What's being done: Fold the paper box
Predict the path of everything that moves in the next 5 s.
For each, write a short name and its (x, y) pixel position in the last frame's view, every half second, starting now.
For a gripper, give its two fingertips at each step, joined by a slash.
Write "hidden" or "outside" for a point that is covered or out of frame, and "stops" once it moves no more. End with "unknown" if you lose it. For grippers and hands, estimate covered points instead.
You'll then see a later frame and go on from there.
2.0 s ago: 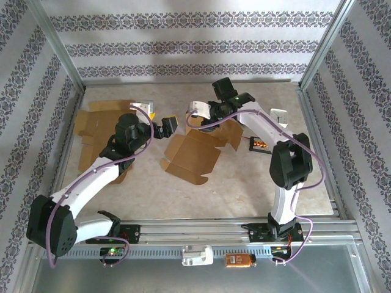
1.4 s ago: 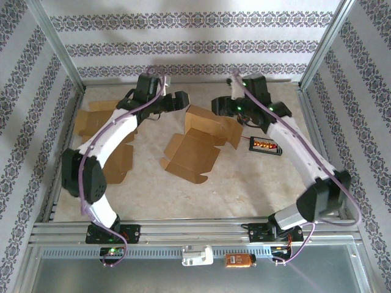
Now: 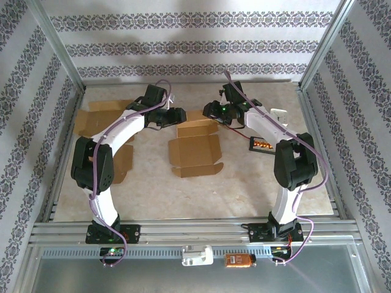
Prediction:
robot's left gripper: (176, 122)/(185, 119) (173, 119)/(185, 116) (174, 119)/(185, 115) (174, 117)/(185, 114) (175, 117)/(185, 114) (173, 117)/(184, 113) (170, 115)/(180, 110) (174, 114)/(181, 111) stops
robot's right gripper: (204, 114)/(212, 118) (203, 113)/(208, 116) (211, 110)/(218, 115) (217, 129)/(226, 134) (213, 123)/(222, 128) (214, 125)/(222, 130) (214, 129)/(223, 134) (213, 131)/(221, 136) (212, 131)/(218, 134) (206, 133)/(212, 134) (201, 134)/(208, 135)

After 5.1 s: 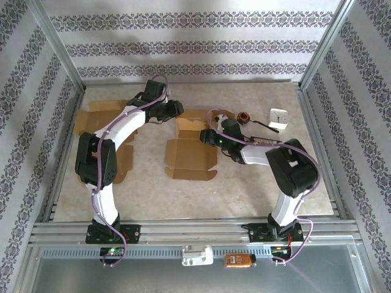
robot's left gripper: (176, 115)/(182, 112) (176, 115)/(183, 112) (176, 115)/(183, 112) (177, 115)/(183, 112) (175, 116)/(184, 111) (159, 113)/(174, 108) (192, 144)/(192, 144) (202, 155)/(202, 155) (206, 154)/(206, 154) (209, 152)/(209, 152) (205, 152)/(210, 150)
robot's right gripper: (201, 133)/(209, 134) (224, 125)/(242, 123) (223, 119)/(235, 116) (222, 121)/(229, 121) (222, 122)/(224, 122) (221, 125)/(223, 124) (220, 125)/(222, 125) (220, 125)/(222, 125) (219, 124)/(222, 125) (215, 128)/(219, 129) (215, 134)/(219, 134)

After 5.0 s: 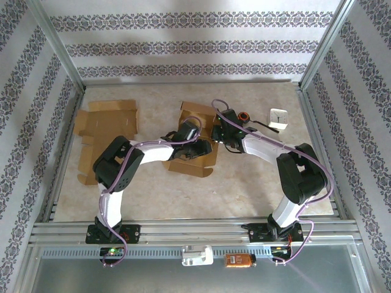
brown cardboard box: (193, 140) (191, 141) (190, 142) (193, 142) (198, 142) (198, 141) (199, 141) (198, 142) (200, 139) (202, 140) (193, 154)
robot's left gripper: (204, 152)/(210, 150) (181, 129)/(192, 124) (169, 109)/(181, 102) (176, 115)/(182, 112) (178, 118)/(184, 114) (178, 117)/(183, 113) (178, 117)/(184, 114) (178, 117)/(184, 114) (178, 117)/(183, 114) (177, 118)/(183, 114) (169, 126)/(176, 121)
robot's right gripper: (215, 134)/(219, 134) (215, 135)/(218, 136) (214, 135)/(216, 136) (210, 133)/(213, 134) (196, 132)/(209, 133) (218, 121)/(236, 114) (220, 129)/(227, 116) (211, 126)/(214, 115) (205, 118)/(211, 110) (208, 112)/(209, 111) (202, 129)/(203, 129)

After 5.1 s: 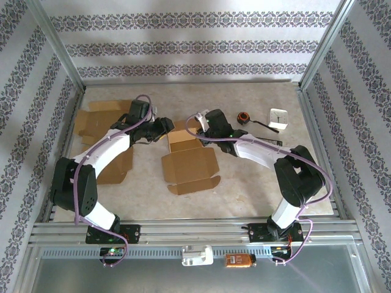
brown cardboard box: (190, 157) (191, 153) (192, 150) (190, 150) (188, 151) (194, 152) (211, 146) (229, 135) (202, 154) stops
robot's left gripper: (168, 133)/(174, 128) (167, 133)/(174, 129) (166, 134)/(173, 130) (165, 134)/(172, 129) (164, 134)/(171, 129) (162, 133)/(171, 126) (140, 115)/(156, 112) (129, 116)/(151, 115) (130, 119)/(152, 118) (133, 127)/(154, 125) (154, 138)/(171, 141)
robot's right gripper: (200, 131)/(201, 130) (193, 127)/(198, 125) (194, 123)/(195, 122) (192, 126)/(194, 125) (190, 129)/(194, 128) (193, 130)/(193, 129) (206, 118)/(206, 118) (196, 133)/(196, 133) (185, 168)/(181, 166) (185, 154)/(181, 143) (235, 131)/(256, 126)

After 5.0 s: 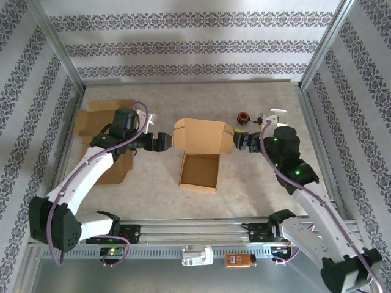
brown cardboard box: (202, 153) (201, 151) (201, 150) (200, 146) (198, 133) (198, 134) (199, 139) (201, 139) (202, 140) (203, 144) (205, 146)
robot's left gripper: (154, 138)/(171, 141) (164, 136)/(178, 144) (173, 133)/(182, 141) (179, 132)/(180, 133) (177, 117)/(179, 117) (178, 124)/(181, 123) (181, 133)/(185, 132) (185, 132)/(189, 131) (186, 136)/(189, 135) (182, 153)/(189, 151) (174, 149)/(183, 147)
robot's right gripper: (235, 131)/(257, 126) (226, 141)/(238, 138) (223, 141)/(229, 139) (220, 133)/(221, 132) (212, 115)/(214, 114) (211, 121)/(213, 121) (214, 133)/(217, 133) (214, 133)/(217, 133) (216, 136)/(219, 136) (215, 142)/(227, 141) (227, 143)/(242, 141)

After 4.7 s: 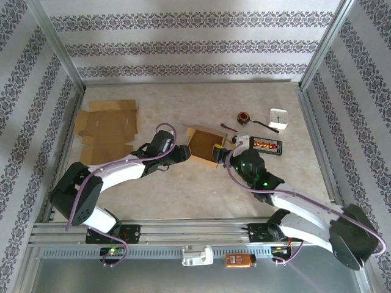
robot's left gripper: (181, 155)/(189, 153) (165, 129)/(175, 126) (177, 111)/(186, 106) (192, 130)/(200, 126) (188, 142)/(194, 138) (186, 136)/(193, 132) (189, 146)/(193, 145) (185, 148)/(191, 145) (180, 146)/(192, 141) (184, 152)/(191, 150) (181, 147)/(192, 144)
robot's right gripper: (216, 145)/(230, 142) (240, 123)/(252, 128) (231, 127)/(237, 139) (220, 135)/(225, 143) (218, 133)/(223, 140) (225, 132)/(233, 138) (220, 144)/(224, 146) (221, 144)/(228, 147) (218, 144)/(230, 147) (217, 150)/(225, 151) (220, 144)/(228, 145)

